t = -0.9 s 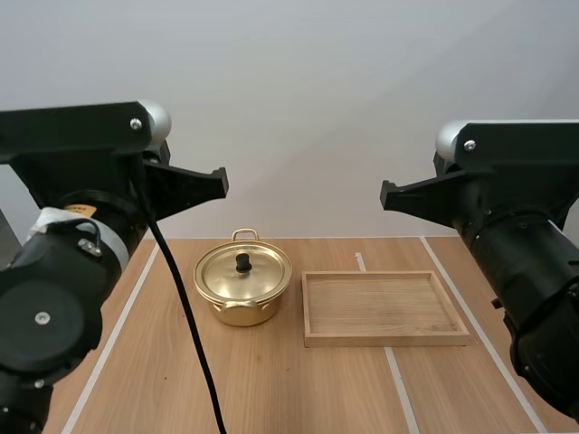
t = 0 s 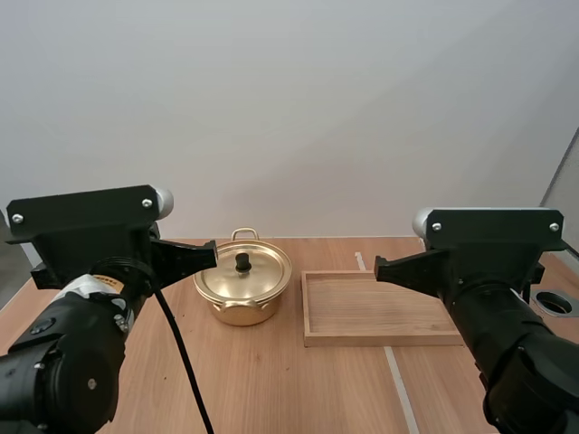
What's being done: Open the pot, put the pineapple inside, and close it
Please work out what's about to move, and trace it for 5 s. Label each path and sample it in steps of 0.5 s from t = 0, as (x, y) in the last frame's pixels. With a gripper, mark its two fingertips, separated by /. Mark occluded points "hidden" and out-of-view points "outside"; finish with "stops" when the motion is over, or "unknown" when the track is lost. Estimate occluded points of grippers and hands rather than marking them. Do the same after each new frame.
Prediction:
left gripper: (40, 269)/(212, 246) (37, 270)/(210, 257) (55, 308)/(214, 306) (66, 331)/(217, 336) (65, 329)/(216, 335) (64, 328)/(216, 335) (64, 328)/(216, 335) (64, 328)/(216, 335) (64, 328)/(216, 335) (65, 336)/(217, 331) (65, 349)/(217, 326)
right gripper: (379, 260)/(537, 267) (385, 266)/(544, 274) (387, 295)/(540, 306) (389, 319)/(538, 312) (395, 327)/(543, 289) (388, 311)/(540, 297) (370, 326)/(521, 332) (360, 347)/(506, 348) stops

